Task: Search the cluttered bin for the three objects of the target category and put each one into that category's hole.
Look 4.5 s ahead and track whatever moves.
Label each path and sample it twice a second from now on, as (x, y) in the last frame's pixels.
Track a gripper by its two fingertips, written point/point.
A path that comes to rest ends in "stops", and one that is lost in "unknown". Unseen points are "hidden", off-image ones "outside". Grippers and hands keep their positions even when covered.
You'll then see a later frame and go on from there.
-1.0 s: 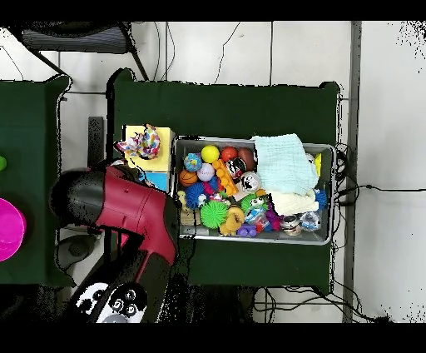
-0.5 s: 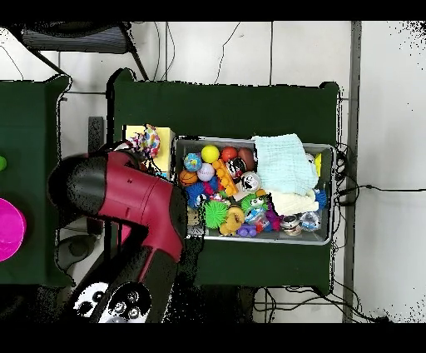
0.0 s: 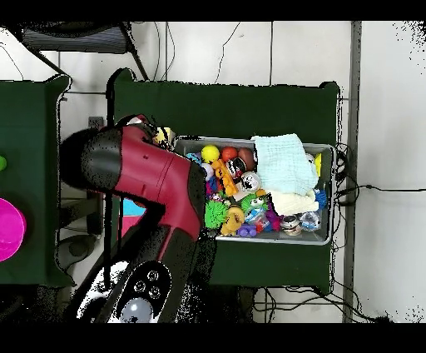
gripper: (160, 132)/(160, 132) (178, 113)/(178, 113) (180, 111)/(180, 111) (172, 110)/(172, 110) (163, 112)/(163, 112) (160, 116)/(160, 116) (159, 118)/(159, 118) (154, 118)/(154, 118) (143, 122)/(143, 122) (140, 123)/(140, 123)

